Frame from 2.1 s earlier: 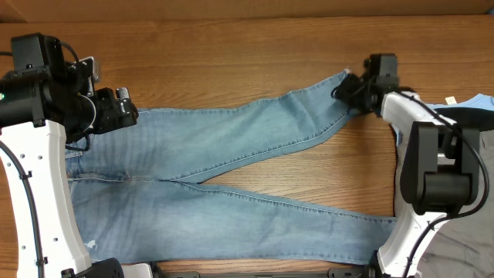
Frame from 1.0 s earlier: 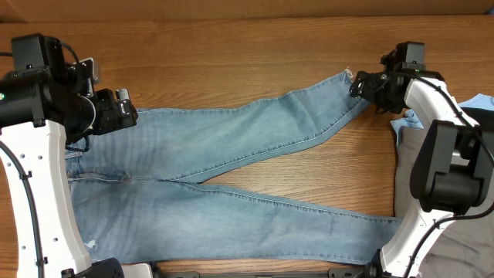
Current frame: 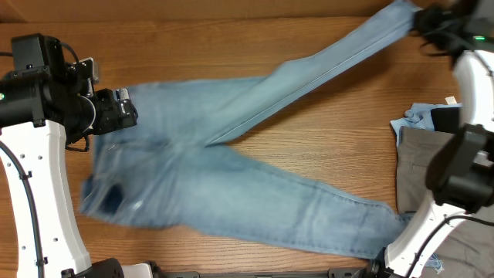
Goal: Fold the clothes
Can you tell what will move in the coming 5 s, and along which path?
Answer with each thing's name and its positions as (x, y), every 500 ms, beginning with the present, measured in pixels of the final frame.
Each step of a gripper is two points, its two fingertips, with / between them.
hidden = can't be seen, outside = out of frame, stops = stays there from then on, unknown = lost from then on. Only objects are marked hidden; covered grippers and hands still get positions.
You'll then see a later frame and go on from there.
light blue jeans: (230, 154) (244, 147) (244, 148) (223, 139) (198, 129) (172, 119) (166, 119) stops
robot's left gripper: (95, 128)/(136, 114) (93, 121)/(136, 107) (106, 101)/(143, 92) (123, 102)/(151, 95) (136, 93)/(136, 93) (48, 58)/(49, 58) (43, 90)/(63, 77) outside/(22, 73) outside/(13, 109) (0, 153)/(46, 118) (43, 170)/(79, 142)
robot's right gripper: (423, 14)/(424, 15) (442, 16)/(454, 43) outside/(410, 10) (320, 30)/(345, 37) (306, 41)/(339, 44) (308, 56)/(342, 61) (302, 83)/(334, 89) (301, 102)/(333, 110) (301, 109)/(336, 113) (315, 135)/(355, 145) (317, 180)/(346, 199)

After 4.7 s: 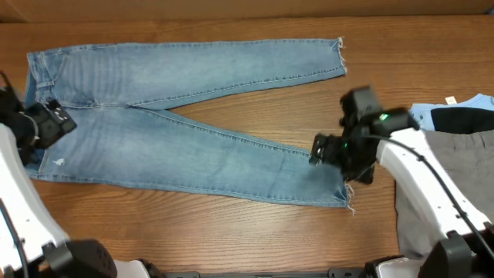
light blue jeans: (165, 120) (165, 120) (165, 120) (165, 120) (173, 115) (195, 121) (211, 124) (211, 125) (212, 126) (215, 133) (205, 150)
robot's left gripper: (33, 158)/(72, 128) (42, 182)/(75, 152) (20, 200)/(48, 164) (19, 200)/(47, 163) (35, 204)/(61, 169) (54, 208)/(76, 176) (62, 203)/(75, 184) (73, 209)/(86, 190) (80, 194)/(80, 193) (78, 212)/(78, 212) (13, 214)/(14, 213)
robot's right gripper: (310, 163)/(345, 176) (325, 186)/(351, 208) (332, 192)/(346, 210) (343, 200)/(343, 200) (377, 156)/(377, 157) (401, 153)/(402, 153) (422, 146)/(422, 147) (422, 147)/(422, 147) (422, 148)/(422, 148) (447, 126)/(447, 126) (477, 116)/(478, 117)

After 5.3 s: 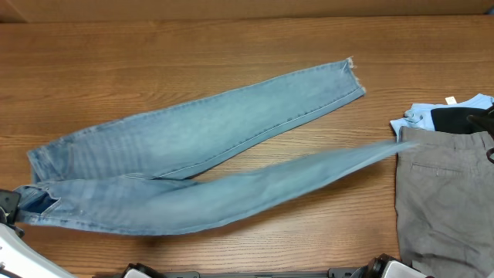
light blue jeans: (190, 164) (187, 170) (187, 170) (187, 170) (187, 170) (187, 171) (190, 167) (200, 155) (201, 148) (196, 146) (196, 143)
robot's left gripper: (3, 217)/(3, 215) (1, 220)/(2, 219) (1, 220)/(1, 218) (1, 219)/(2, 218) (2, 219)/(2, 218) (2, 219)/(2, 218) (3, 219)/(3, 218) (5, 225)/(5, 224) (2, 217)/(2, 215) (30, 192)/(30, 191) (34, 180)/(35, 179)
robot's right gripper: (489, 112)/(491, 114) (454, 100)/(476, 128) (397, 145)/(422, 171) (370, 186)/(382, 202) (369, 178)/(377, 192) (369, 179)/(371, 184) (380, 181)/(380, 181) (443, 144)/(443, 144) (438, 107)/(438, 107) (392, 77)/(392, 77) (375, 65)/(375, 65)

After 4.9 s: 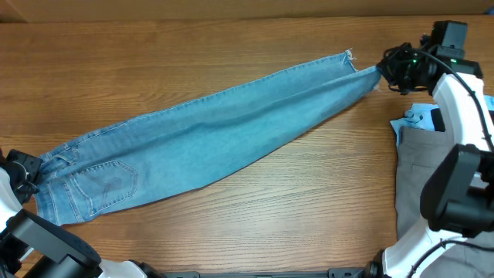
robot's left gripper: (35, 181)/(35, 180) (35, 171)/(35, 170) (36, 170)/(37, 169) (36, 169)/(36, 168) (29, 183)/(43, 154) (25, 185)/(44, 155) (26, 181)/(45, 160) (38, 185)/(46, 176) (26, 171)/(42, 145) (54, 154)/(64, 132) (81, 146)/(96, 128)
robot's right gripper: (377, 66)/(377, 66) (370, 54)/(370, 54) (370, 49)/(370, 49) (367, 49)/(371, 58) (349, 57)/(364, 78) (341, 75)/(359, 89) (340, 72)/(358, 87) (339, 78)/(357, 93) (349, 66)/(369, 79) (353, 66)/(375, 78) (348, 76)/(368, 87)

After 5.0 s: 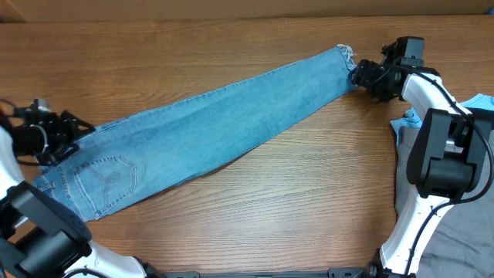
light blue jeans: (191, 138) (199, 139) (231, 142) (242, 143) stops
robot's left gripper: (81, 146)/(96, 128) (86, 147)/(103, 130) stops
robot's right gripper: (348, 76)/(368, 87) (354, 84)/(354, 84) (415, 83)/(424, 92) (386, 76)/(406, 93) (291, 81)/(316, 91) (275, 91)/(293, 105) (276, 106)/(290, 117) (277, 111)/(289, 120) (275, 112)/(290, 122) (270, 118)/(290, 121) (261, 109)/(280, 102)

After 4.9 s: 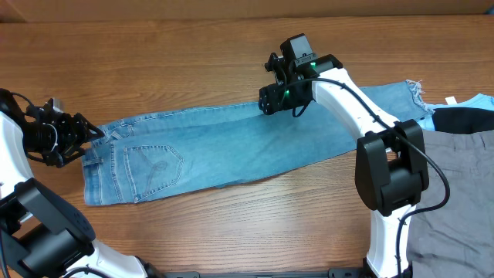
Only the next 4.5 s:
robot's right gripper: (260, 108)/(281, 101) (263, 119)/(280, 114) (268, 119)/(277, 116) (273, 120)/(274, 120) (257, 124)/(271, 110) (255, 122)/(268, 107) (257, 126)/(269, 115) (256, 127)/(266, 116) (262, 118)/(262, 118) (256, 95)/(256, 95)

